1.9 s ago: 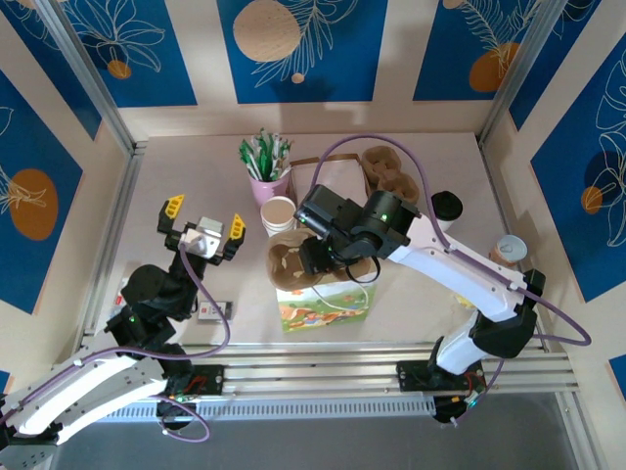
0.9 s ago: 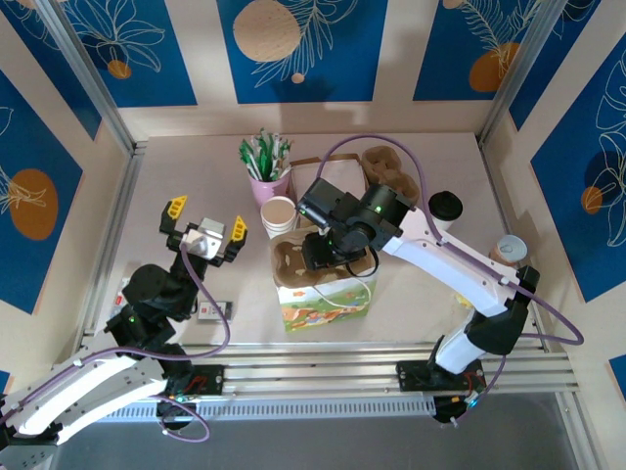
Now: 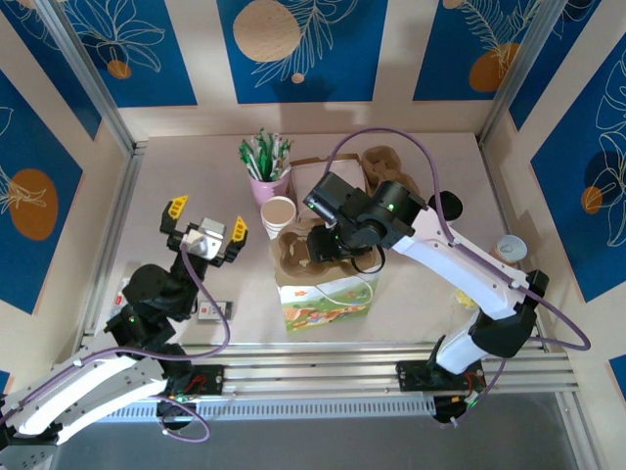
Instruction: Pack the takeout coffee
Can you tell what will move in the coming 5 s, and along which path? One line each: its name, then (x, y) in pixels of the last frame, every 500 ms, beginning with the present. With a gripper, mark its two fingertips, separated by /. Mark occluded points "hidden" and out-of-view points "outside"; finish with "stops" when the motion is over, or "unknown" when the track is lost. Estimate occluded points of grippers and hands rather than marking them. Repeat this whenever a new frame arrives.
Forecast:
brown pulp cup carrier: (325, 251) (321, 255) (324, 264) (325, 266) (327, 283) stops
robot's left gripper: (191, 198)/(237, 216) (191, 198)/(237, 216) (191, 198)/(237, 216) (192, 198)/(238, 216) (192, 198)/(238, 216) (199, 199)/(244, 220) (240, 201)/(276, 232) (272, 240)/(298, 264) (269, 246)/(296, 266) (262, 255)/(290, 264) (268, 258)/(288, 264)
robot's right gripper: (318, 251)/(336, 247) (314, 256)/(332, 251) (320, 268)/(337, 262) (320, 271)/(341, 263) (317, 267)/(342, 258) (313, 249)/(344, 236) (358, 218)/(401, 210) (370, 234)/(411, 229) (376, 236)/(415, 232) (377, 234)/(417, 231) (390, 226)/(430, 228)

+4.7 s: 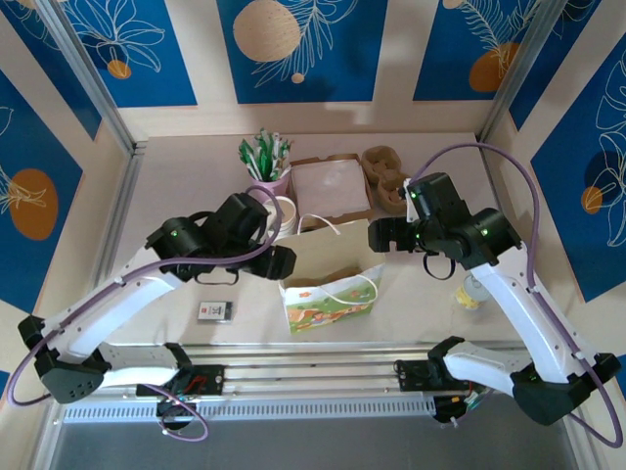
brown pulp cup carrier: (328, 287) (331, 282) (335, 277) (338, 272) (331, 276) stops
colorful paper bag: (328, 277) (333, 271) (338, 265) (343, 258) (332, 264) stops
robot's left gripper: (264, 254)/(289, 262) (270, 254)/(288, 259) (275, 244)/(297, 251) (286, 246)/(298, 250) (281, 244)/(281, 244) (274, 248)/(274, 248) (274, 246)/(274, 246) stops
robot's right gripper: (377, 235)/(417, 231) (398, 221)/(437, 226) (410, 211)/(450, 220) (416, 204)/(456, 215) (426, 200)/(464, 213) (435, 196)/(470, 212) (430, 197)/(465, 210) (431, 201)/(465, 213) (429, 201)/(463, 212) stops

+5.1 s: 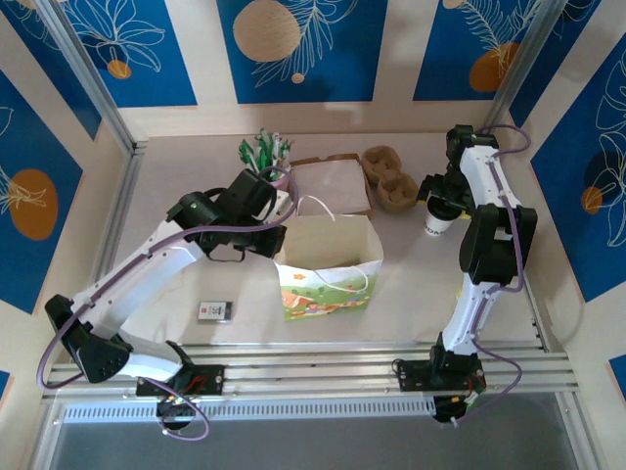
coffee cup with black lid: (441, 213) (441, 213) (441, 213) (439, 213) (435, 210) (426, 204) (416, 202) (408, 199) (402, 196) (393, 197) (382, 204)
robot's left gripper: (277, 243)/(277, 243) (278, 242)/(278, 242) (279, 242)/(279, 242) (278, 241)/(278, 241) (278, 241)/(278, 241) (275, 237)/(283, 241) (268, 223)/(283, 230) (244, 208)/(265, 214) (231, 208)/(252, 212) stops
robot's right gripper: (426, 205)/(460, 215) (425, 208)/(458, 218) (426, 211)/(457, 219) (427, 211)/(455, 219) (421, 209)/(449, 216) (415, 204)/(444, 210) (405, 204)/(436, 208) (397, 202)/(430, 203) (397, 202)/(431, 200) (389, 201)/(425, 194) (358, 210)/(393, 196)

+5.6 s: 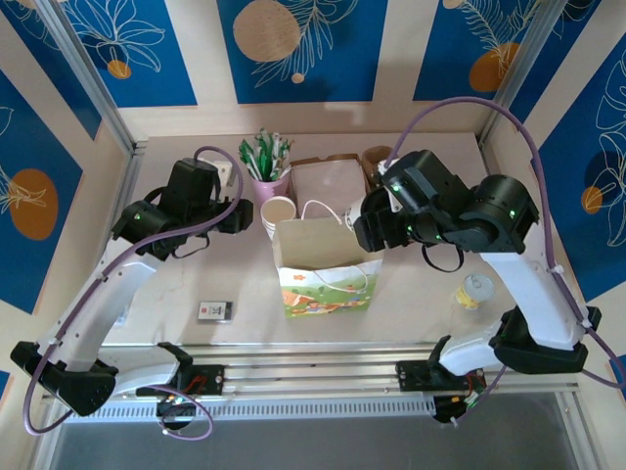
coffee cup with black lid: (368, 212) (361, 231) (354, 237) (351, 239) hidden hidden hidden hidden hidden hidden hidden
robot's left gripper: (225, 207)/(247, 209) (225, 208)/(246, 211) (225, 211)/(246, 213) (227, 211)/(247, 214) (228, 213)/(249, 216) (229, 214)/(250, 216) (229, 215)/(250, 217) (254, 197)/(273, 200) (285, 196)/(299, 206) (307, 197)/(319, 208) (312, 199)/(314, 201)
robot's right gripper: (364, 229)/(400, 215) (356, 248)/(390, 232) (346, 255)/(377, 238) (344, 259)/(374, 242) (339, 256)/(369, 238) (343, 260)/(372, 242) (341, 258)/(370, 240) (350, 259)/(380, 241) stops

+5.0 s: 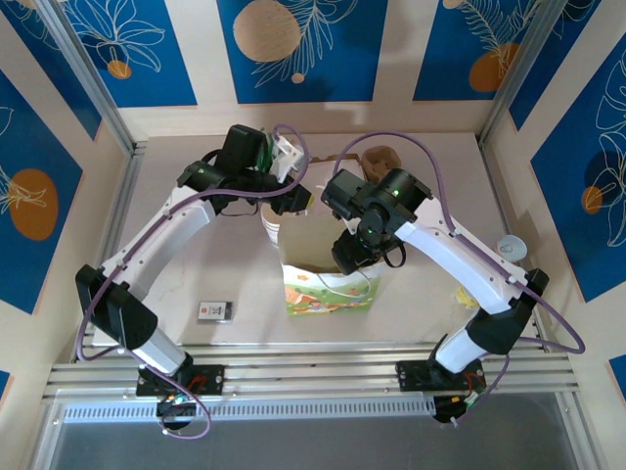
robot's right gripper: (351, 263)/(380, 245) (347, 268)/(376, 248) (334, 263)/(361, 242) (331, 256)/(359, 237) (335, 262)/(362, 243) (336, 266)/(363, 247) (325, 266)/(350, 246) (334, 271)/(360, 252) (334, 270)/(359, 252) (338, 281)/(363, 261) (338, 285)/(362, 265)

